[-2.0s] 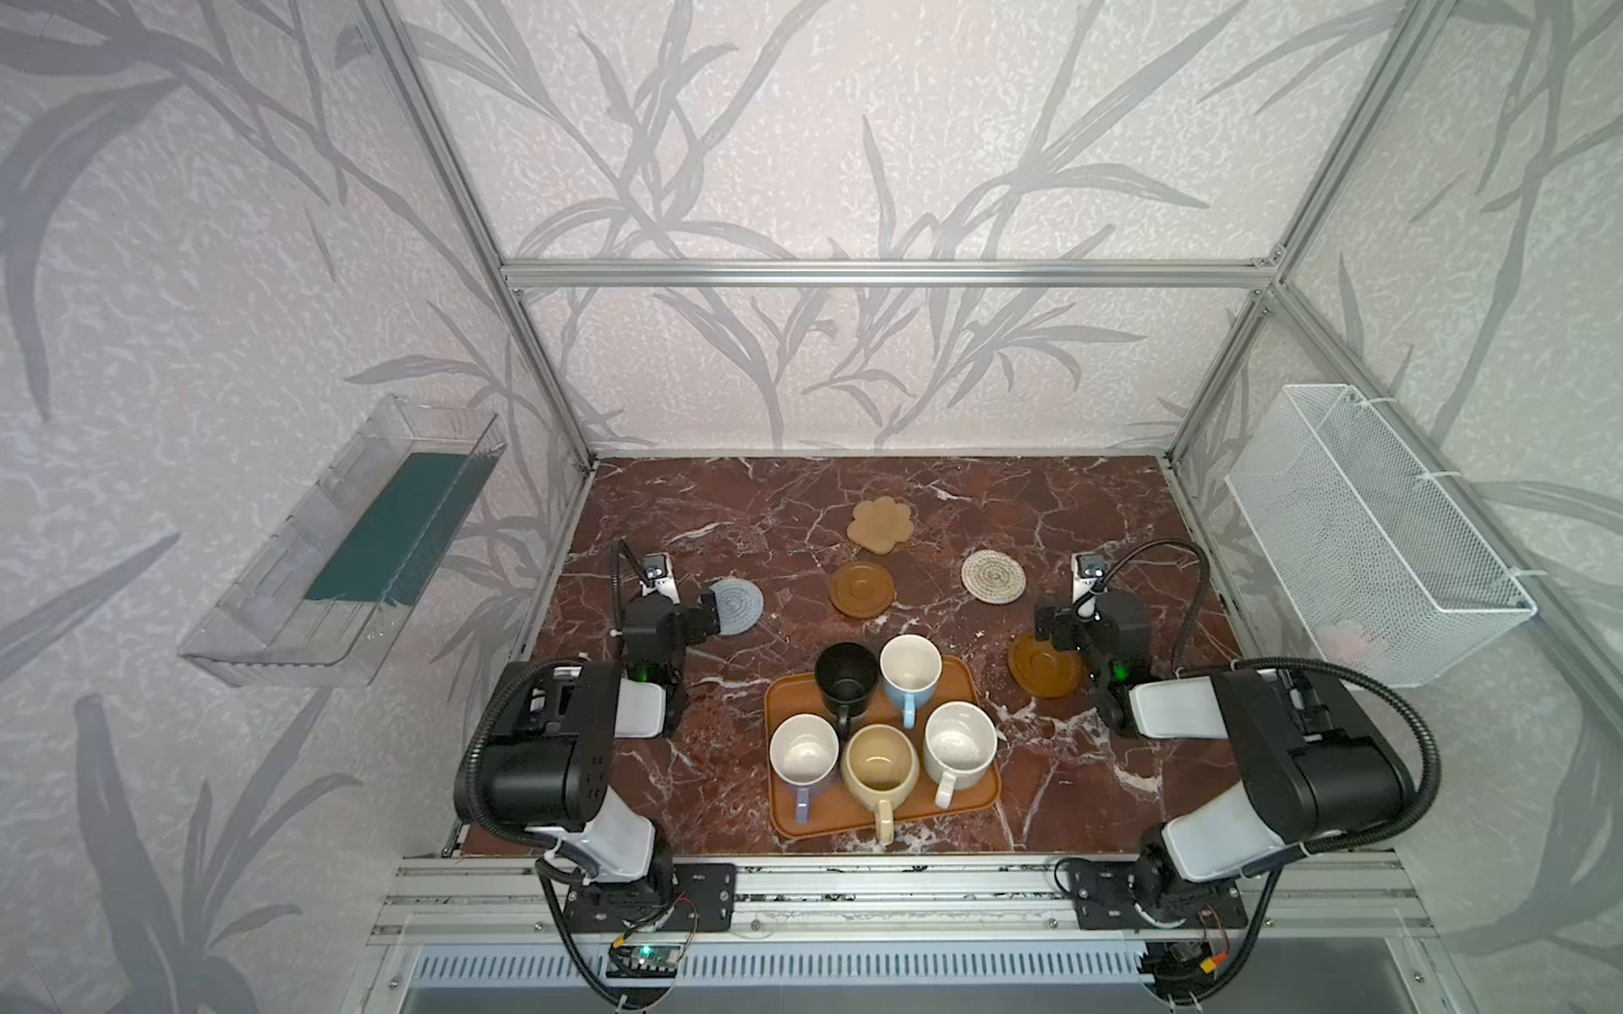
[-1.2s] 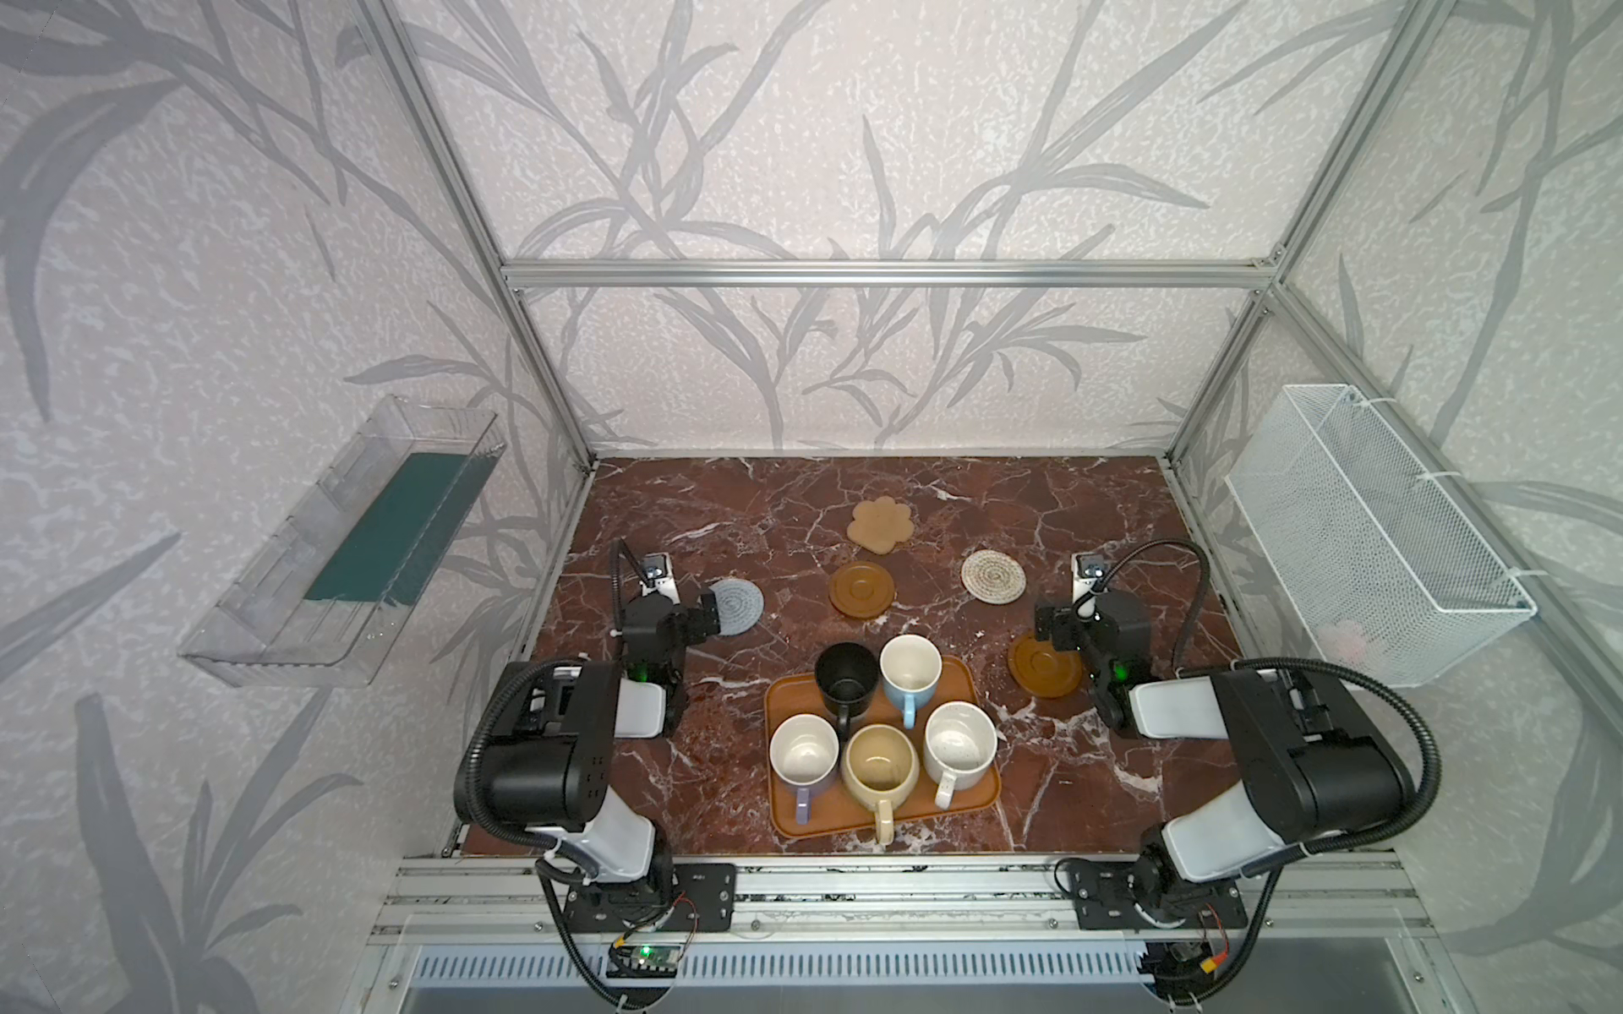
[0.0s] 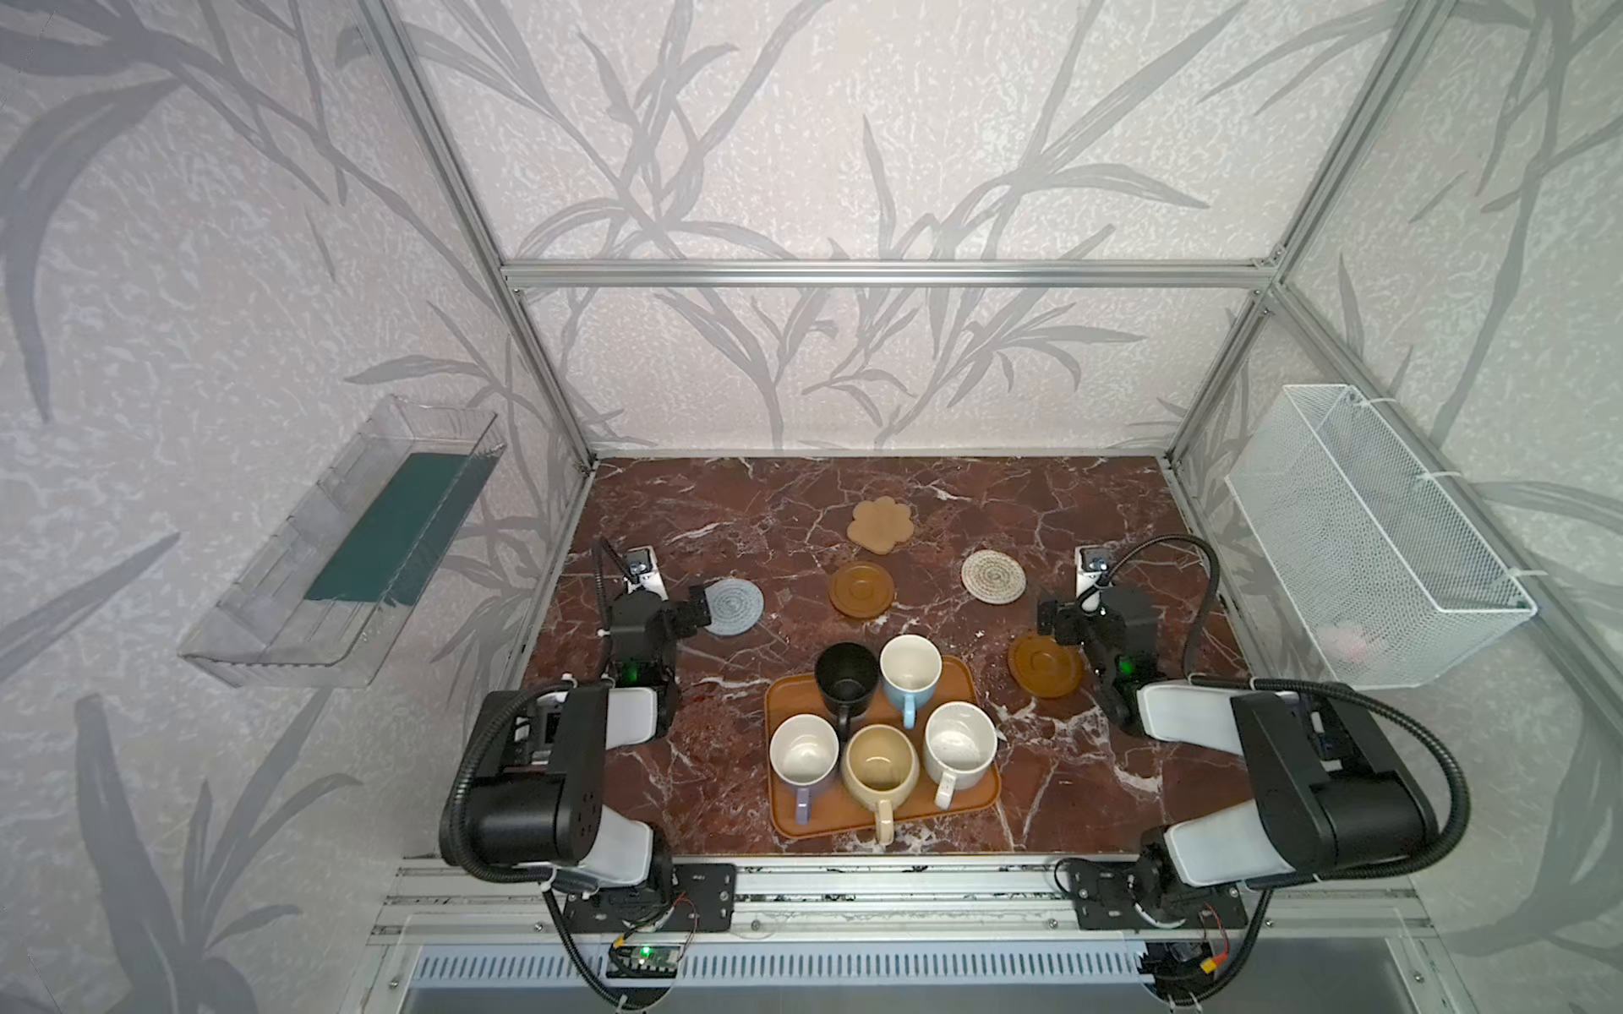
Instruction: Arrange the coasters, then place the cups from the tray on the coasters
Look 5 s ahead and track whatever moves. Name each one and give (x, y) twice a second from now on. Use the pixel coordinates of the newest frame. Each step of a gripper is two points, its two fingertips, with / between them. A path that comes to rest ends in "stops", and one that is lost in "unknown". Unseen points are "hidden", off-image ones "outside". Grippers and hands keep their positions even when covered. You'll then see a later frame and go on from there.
robot's left gripper: (633, 579)/(693, 570) (610, 542)/(674, 526) (665, 535)/(710, 512) (707, 586)/(751, 560) (725, 596)/(759, 578) (735, 594)/(763, 580) (742, 577)/(768, 564) (738, 579)/(767, 565) (729, 557)/(774, 536) (767, 550)/(821, 536) (819, 564)/(865, 563)
robot's right gripper: (1043, 588)/(1106, 583) (1049, 560)/(1114, 556) (1020, 537)/(1077, 534) (955, 535)/(1008, 526) (935, 536)/(986, 531) (932, 541)/(982, 536) (883, 552)/(926, 542) (861, 567)/(903, 557) (866, 561)/(914, 552) (883, 541)/(933, 532) (905, 540)/(956, 535)

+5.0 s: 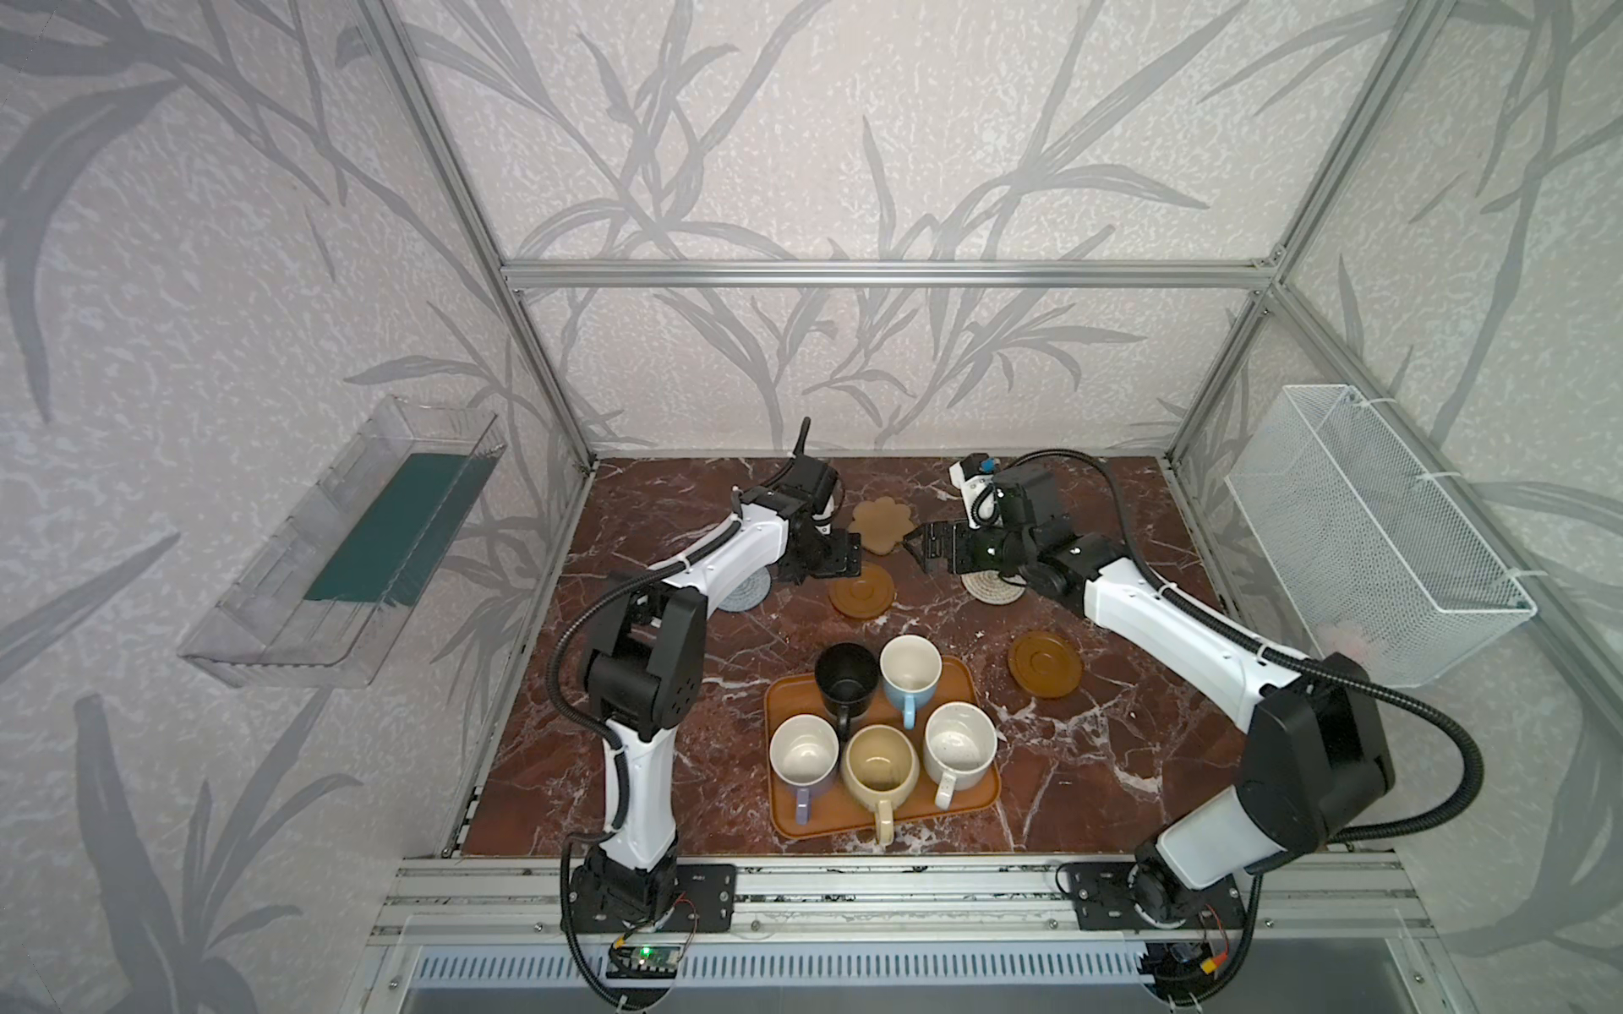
brown round wooden coaster: (862, 591) (862, 591) (862, 591) (844, 587) (825, 583) stops
robot's left gripper: (819, 564)/(865, 563) (834, 565)/(867, 567) (833, 569)/(860, 571) (815, 573)/(839, 575) (791, 570)/(813, 570) (788, 571)/(811, 570) (773, 545)/(821, 541) (780, 544)/(830, 536) (780, 559)/(829, 548) stops
robot's right gripper: (905, 540)/(956, 535) (919, 547)/(969, 546) (920, 549)/(971, 549) (922, 553)/(973, 554) (921, 553)/(972, 554) (921, 553)/(971, 554) (916, 542)/(967, 548) (872, 519)/(927, 525) (872, 526)/(921, 524) (884, 523)/(926, 520) (888, 528)/(926, 522)

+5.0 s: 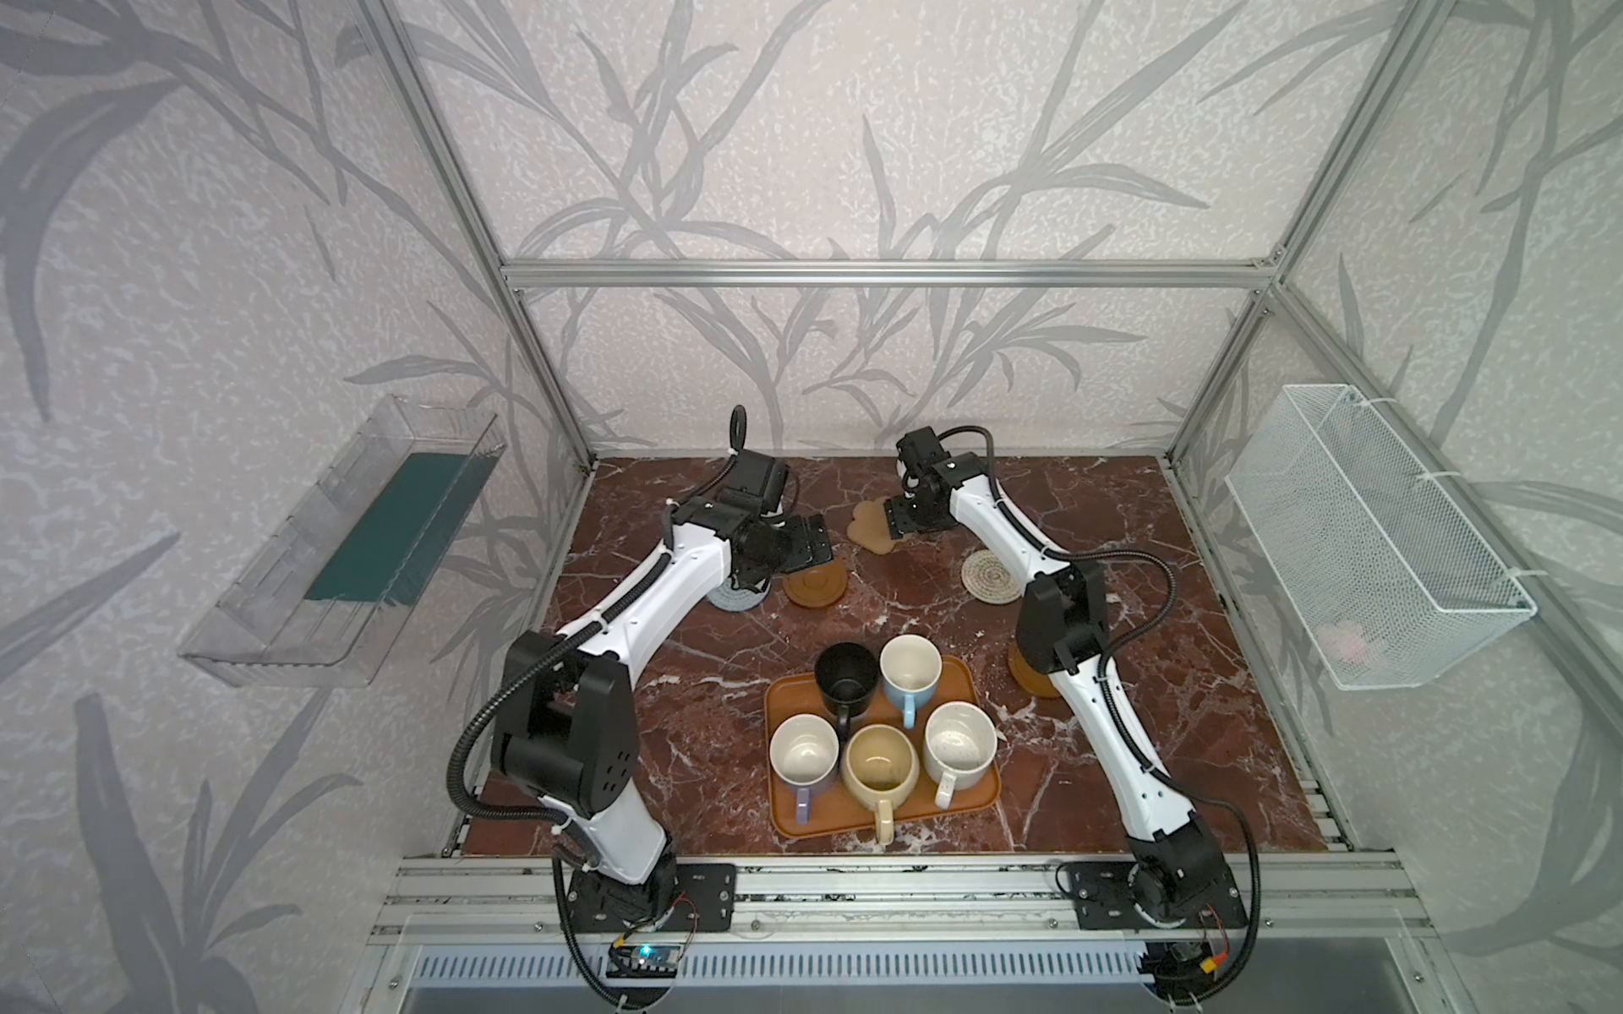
paw-shaped cork coaster: (880, 525) (878, 529) (887, 550) (882, 565) stops
robot's left gripper: (782, 562)/(835, 546) (782, 564)/(836, 548) (781, 568)/(835, 553) (781, 566)/(835, 552) (782, 566)/(836, 552) (782, 567)/(836, 553) (782, 568)/(835, 554) (785, 565)/(840, 550) (806, 559)/(861, 548) (834, 568)/(888, 559) (850, 573)/(905, 565)
robot's right gripper: (888, 529)/(926, 523) (887, 535)/(917, 525) (901, 553)/(924, 535) (894, 570)/(911, 549) (890, 573)/(903, 550) (891, 575)/(901, 551) (893, 575)/(904, 550) (894, 562)/(917, 519) (908, 546)/(952, 501) (941, 543)/(1000, 520) (977, 548)/(1037, 551)

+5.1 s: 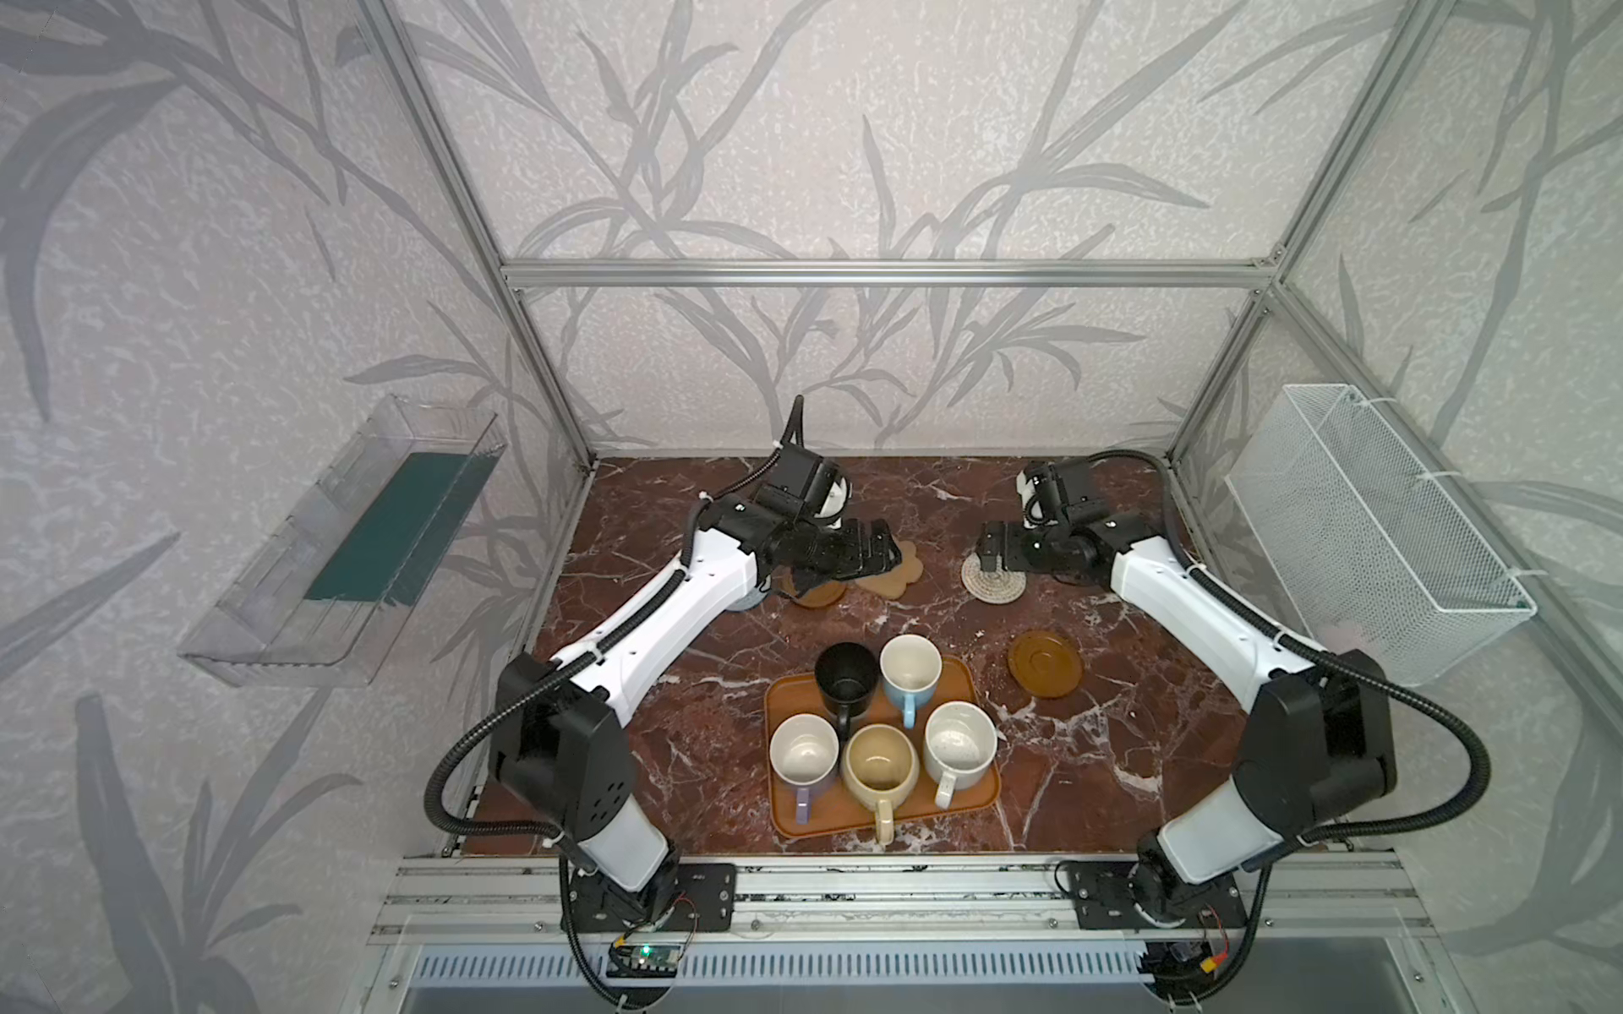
cream woven round coaster: (991, 575) (991, 575) (991, 575) (989, 575) (978, 575) (964, 573) stops
robot's left gripper: (852, 572)/(907, 564) (867, 565)/(921, 558) (874, 559)/(927, 554) (874, 558)/(927, 553) (871, 557)/(925, 552) (868, 557)/(921, 551) (862, 562)/(916, 556) (856, 554)/(910, 547) (837, 560)/(893, 554) (849, 585)/(903, 583) (875, 606)/(930, 608)
robot's right gripper: (978, 548)/(1039, 552) (987, 573)/(1043, 584) (996, 586)/(1039, 596) (993, 577)/(1027, 585) (977, 573)/(1006, 577) (965, 571)/(993, 574) (964, 571)/(993, 574) (964, 561)/(1007, 565) (996, 533)/(1060, 536) (1032, 584)/(1099, 585) (1044, 639)/(1108, 651)

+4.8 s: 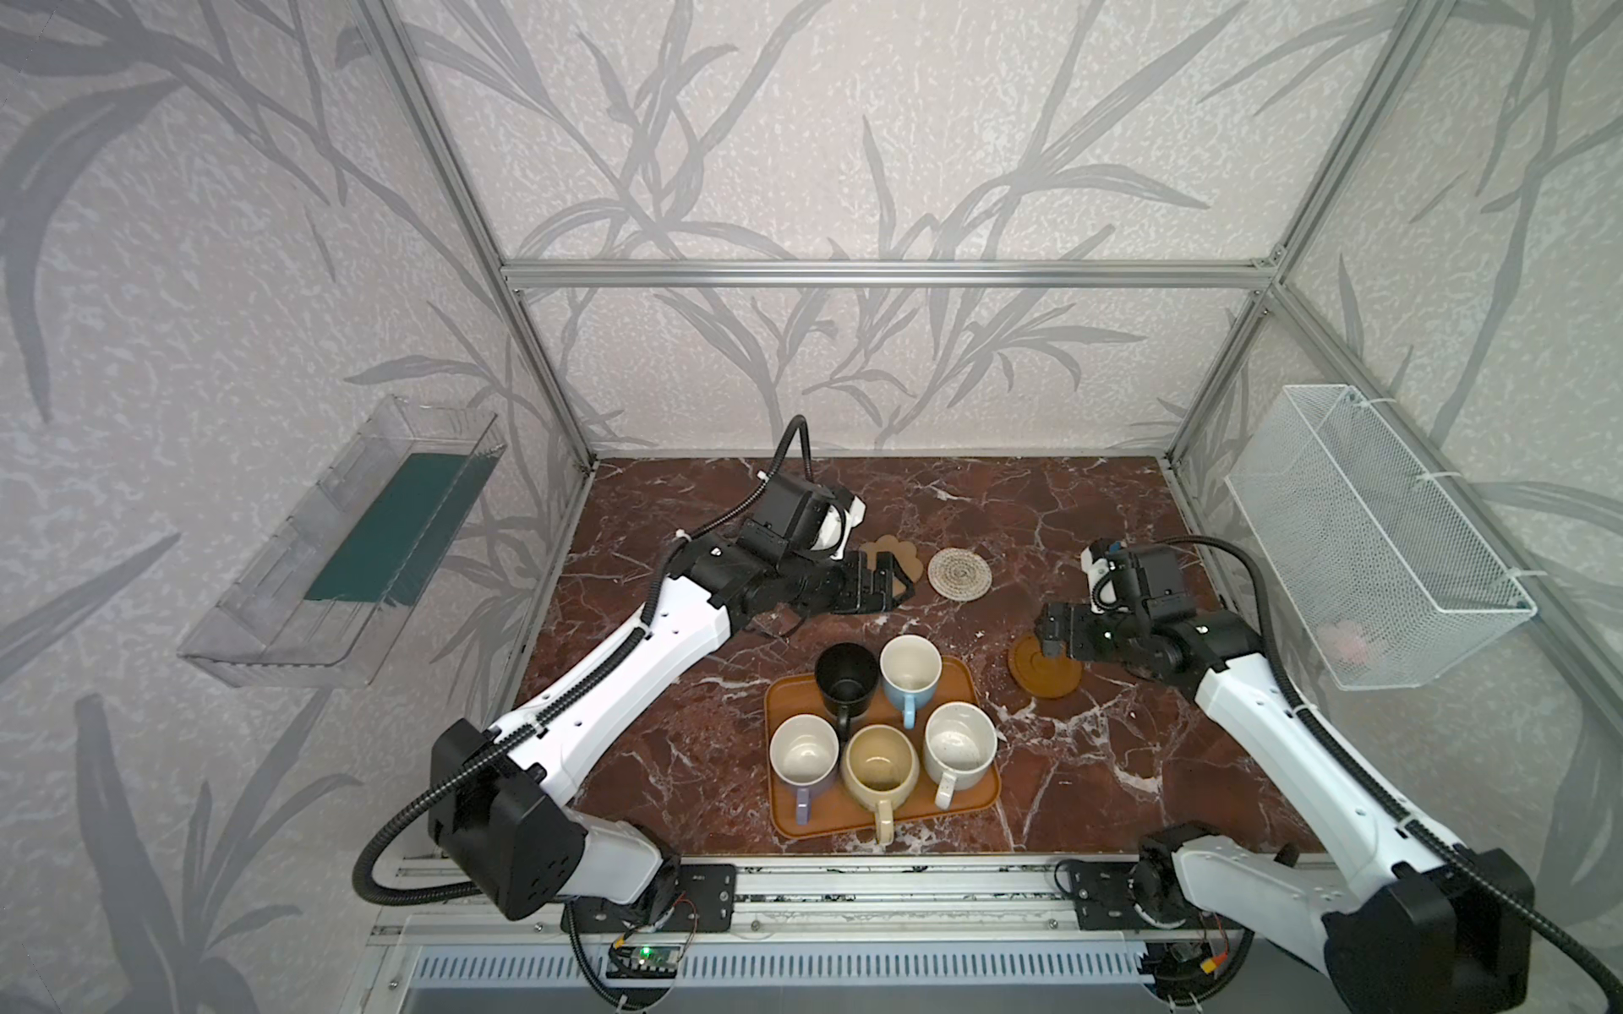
brown round wooden coaster: (1045, 664) (1045, 664) (1045, 664) (1045, 664) (1045, 662) (1041, 647) (1038, 620) (1037, 595) (1035, 584) stops
robot's left gripper: (865, 598)/(919, 600) (886, 612)/(941, 611) (905, 607)/(959, 602) (908, 611)/(962, 606) (913, 601)/(968, 598) stops
robot's right gripper: (1037, 627)/(1102, 632) (1039, 652)/(1103, 665) (1048, 665)/(1095, 675) (1053, 667)/(1093, 674) (1053, 665)/(1086, 671) (1049, 648)/(1076, 653) (1046, 621)/(1073, 624) (1047, 594)/(1073, 597) (1044, 583)/(1070, 585) (1043, 574)/(1068, 577) (1039, 570)/(1068, 572)

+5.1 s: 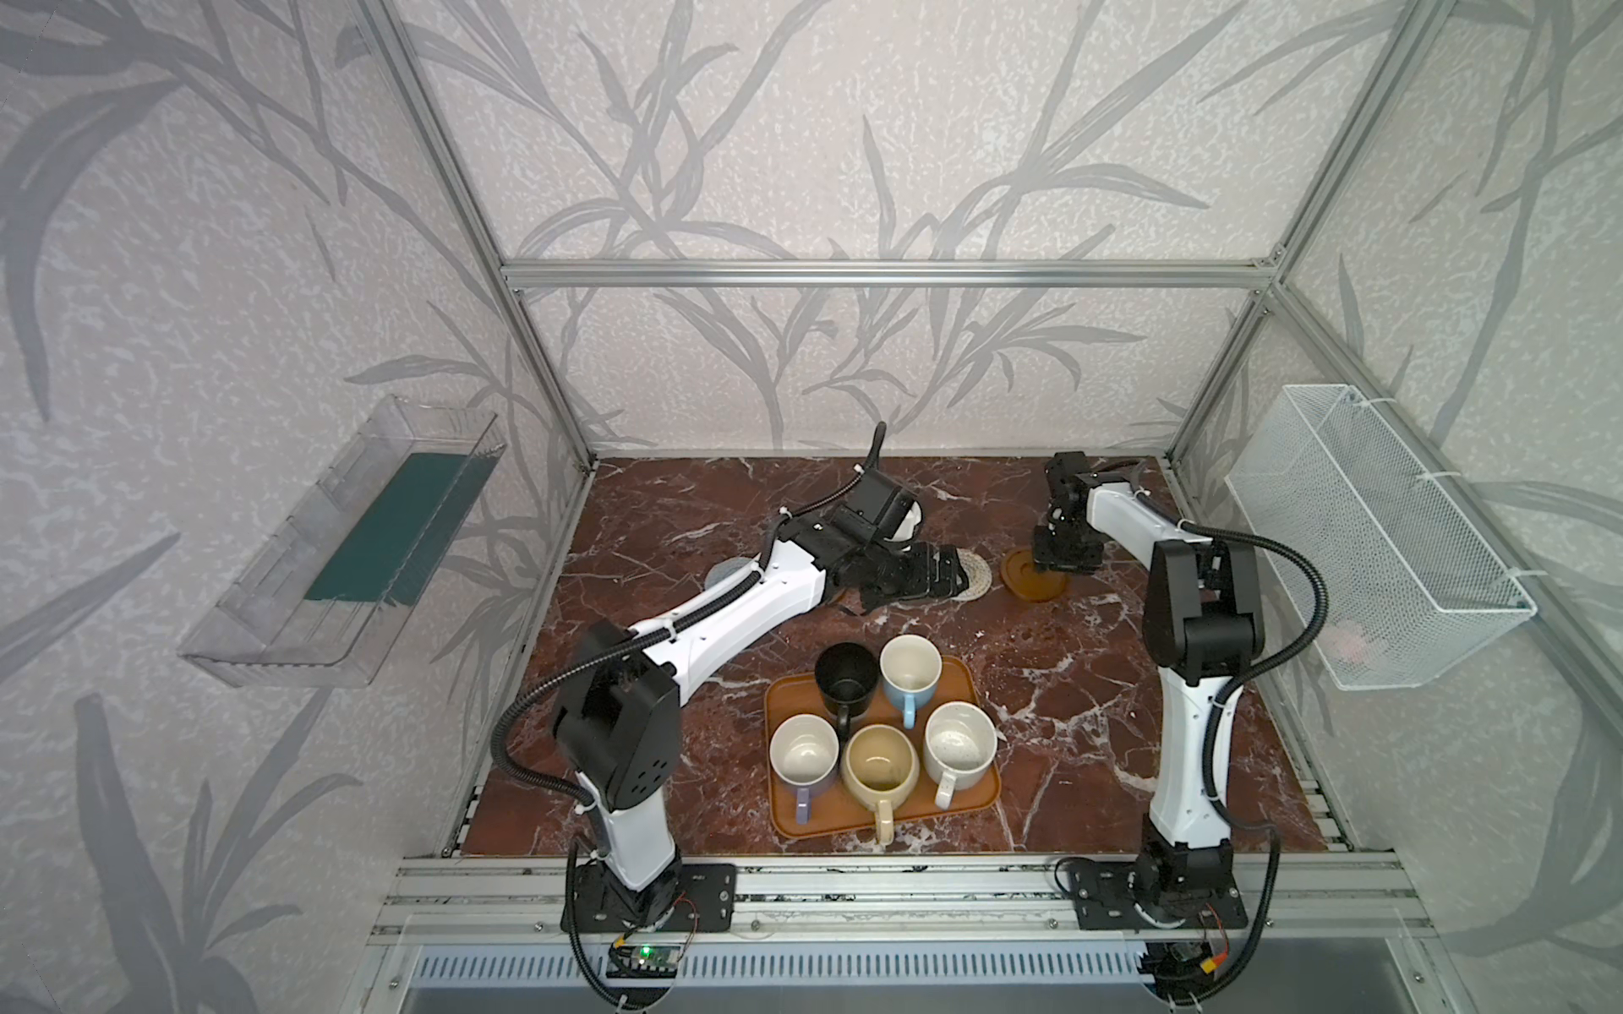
robot's left gripper: (918, 595)/(973, 592) (912, 590)/(968, 587) (878, 575)/(937, 571) (830, 606)/(889, 605) (811, 664)/(858, 665) (834, 702)/(862, 705) (832, 721)/(858, 724) (840, 709)/(860, 711) stops
robot's right gripper: (1039, 569)/(1069, 572) (1037, 553)/(1076, 557) (1018, 534)/(1079, 541) (970, 581)/(1030, 576) (934, 641)/(990, 628) (915, 654)/(968, 641) stops

